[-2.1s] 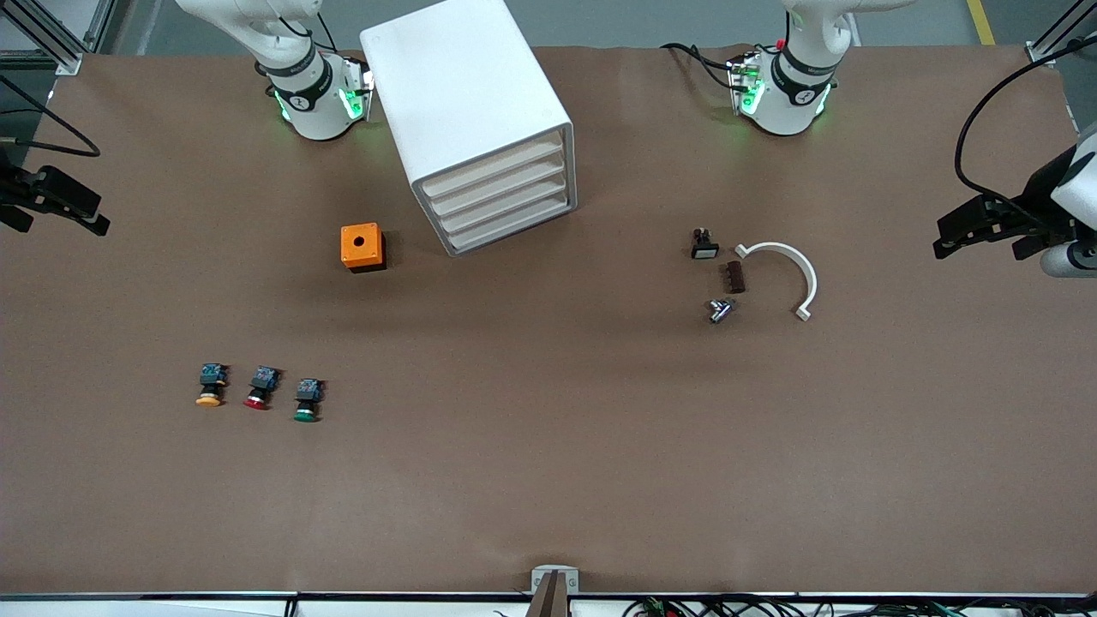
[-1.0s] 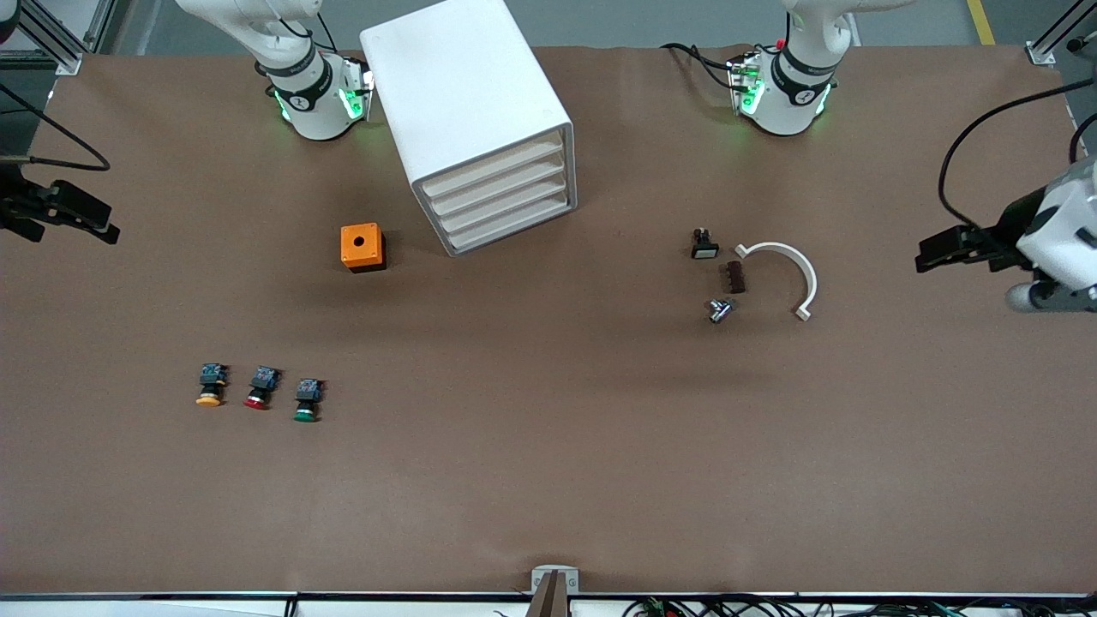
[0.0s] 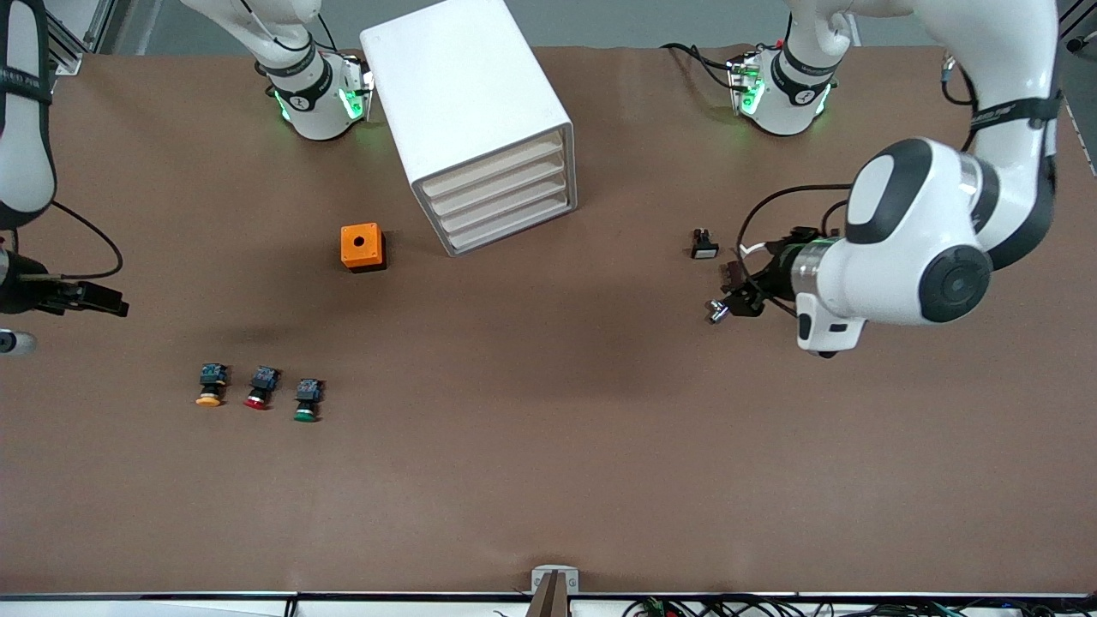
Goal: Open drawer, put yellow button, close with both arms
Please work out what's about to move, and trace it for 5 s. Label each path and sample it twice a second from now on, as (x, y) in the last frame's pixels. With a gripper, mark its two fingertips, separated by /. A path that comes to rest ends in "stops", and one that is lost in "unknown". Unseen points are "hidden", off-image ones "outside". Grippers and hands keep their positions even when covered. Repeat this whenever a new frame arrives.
yellow push button: (211, 384) (211, 384) (211, 384) (211, 384) (211, 384) (211, 380) (211, 376) (215, 350) (229, 303) (289, 261) (382, 239)
white cabinet drawer: (470, 101) (470, 101) (470, 101) (470, 101) (470, 101) (470, 101) (470, 101) (474, 112) (489, 148) (499, 174) (500, 178)
robot's left gripper: (726, 290)/(765, 250) (653, 287)/(670, 235) (600, 263)/(605, 221) (557, 221)/(557, 186) (532, 186)/(532, 164) (519, 161)/(518, 141) (517, 148)/(517, 142) (519, 153)/(519, 147) (538, 188)/(538, 181) (557, 217)/(557, 209) (561, 235)/(565, 203)
robot's right gripper: (64, 309)/(122, 311) (130, 349)/(177, 349) (171, 367)/(214, 366) (182, 367)/(224, 366) (199, 367)/(221, 366) (203, 365)/(221, 364) (198, 359)/(217, 359) (208, 325)/(228, 328) (225, 268)/(246, 277) (300, 216)/(321, 232) (403, 204)/(419, 222)

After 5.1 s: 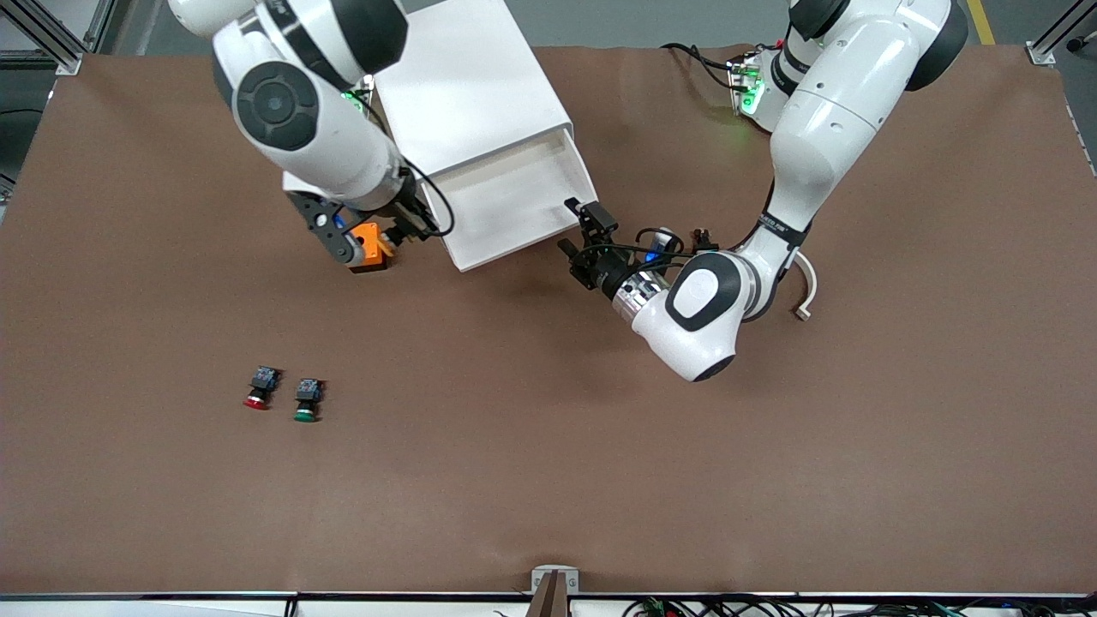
yellow push button: (393, 236) (467, 221) (490, 221) (512, 221) (511, 223) (511, 223) (511, 223) (511, 223) (509, 221) (501, 210) (493, 194)
white cabinet drawer: (500, 178) (500, 178) (500, 178) (500, 178) (500, 178) (500, 178) (500, 178) (500, 178) (499, 176) (492, 163) (484, 143)
robot's left gripper: (560, 239)/(566, 202) (566, 270)/(587, 224) (599, 308)/(633, 267) (608, 330)/(646, 295) (603, 339)/(648, 310) (583, 326)/(630, 303) (558, 301)/(606, 279) (533, 269)/(581, 251) (524, 257)/(571, 239) (512, 242)/(558, 223) (502, 227)/(547, 207)
robot's right gripper: (415, 203)/(430, 222) (483, 199)/(494, 219) (528, 194)/(535, 214) (532, 201)/(539, 222) (505, 197)/(520, 243) (358, 222)/(395, 263) (227, 255)/(276, 280) (136, 257)/(195, 269) (30, 225)/(98, 229) (9, 225)/(82, 227) (20, 242)/(91, 244)

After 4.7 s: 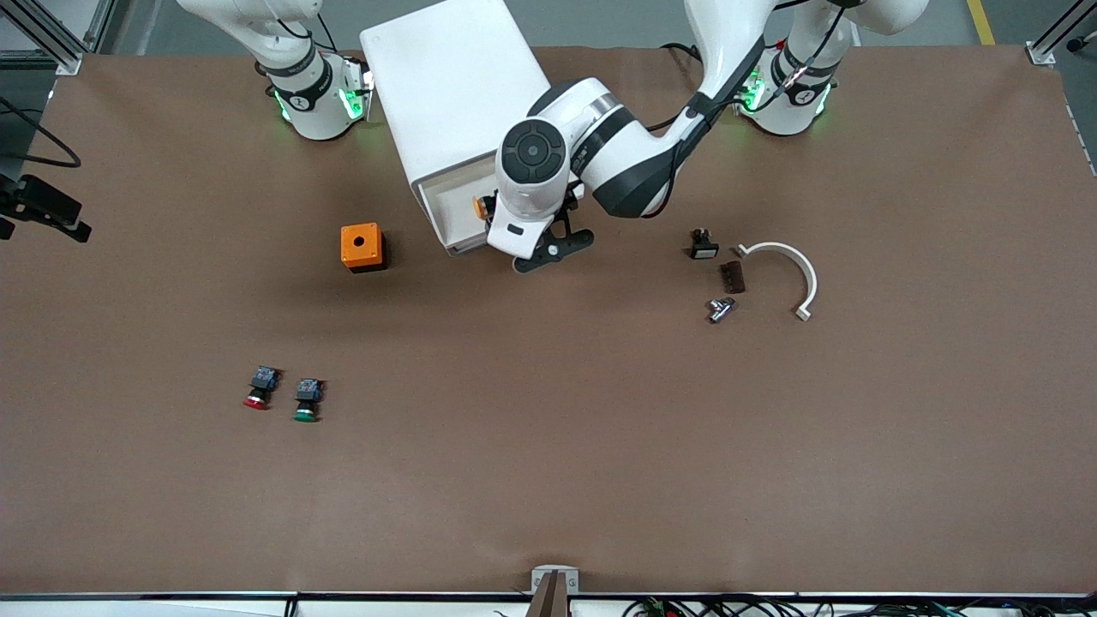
yellow push button: (497, 204) (491, 186) (484, 169) stops
white cabinet drawer: (488, 156) (481, 134) (473, 113) (470, 101) stops
robot's left gripper: (507, 235)/(553, 215) (498, 222)/(542, 201) (485, 205)/(528, 181) (479, 193)/(521, 170) (479, 197)/(521, 173) (515, 252)/(558, 221) (630, 248)/(682, 219) (803, 213)/(862, 197) (887, 219)/(955, 211) (910, 235)/(979, 231) (920, 225)/(989, 223)
robot's right gripper: (13, 233)/(85, 236) (22, 244)/(93, 246) (23, 244)/(94, 246) (20, 244)/(92, 246) (21, 244)/(94, 245) (26, 245)/(99, 245) (32, 246)/(105, 245) stops

